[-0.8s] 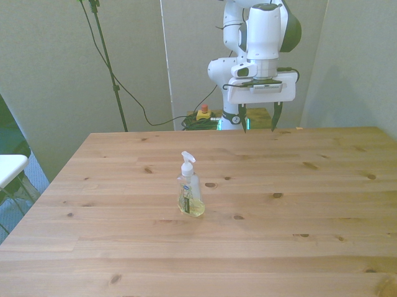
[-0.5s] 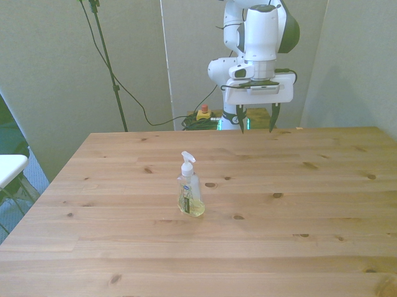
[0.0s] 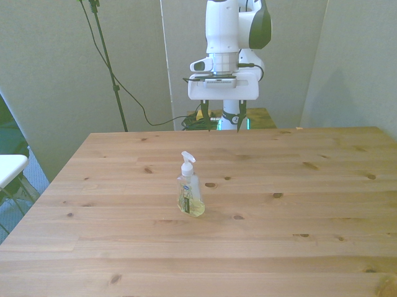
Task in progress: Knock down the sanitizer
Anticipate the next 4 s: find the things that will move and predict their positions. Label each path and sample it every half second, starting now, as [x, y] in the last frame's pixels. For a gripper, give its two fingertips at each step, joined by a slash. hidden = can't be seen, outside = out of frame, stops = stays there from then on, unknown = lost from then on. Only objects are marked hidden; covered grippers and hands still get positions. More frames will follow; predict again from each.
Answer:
clear sanitizer pump bottle: [190, 189] [190, 189] [190, 189] [190, 189] [184, 212] [177, 239] [176, 245] stops
robot gripper: [210, 132]/[238, 132] [199, 147]/[222, 149] [196, 162]/[209, 164] [194, 174]/[199, 175] [192, 179]/[195, 180] [190, 184]/[192, 185] [195, 174]/[205, 174] [201, 159]/[222, 160] [204, 151]/[232, 152]

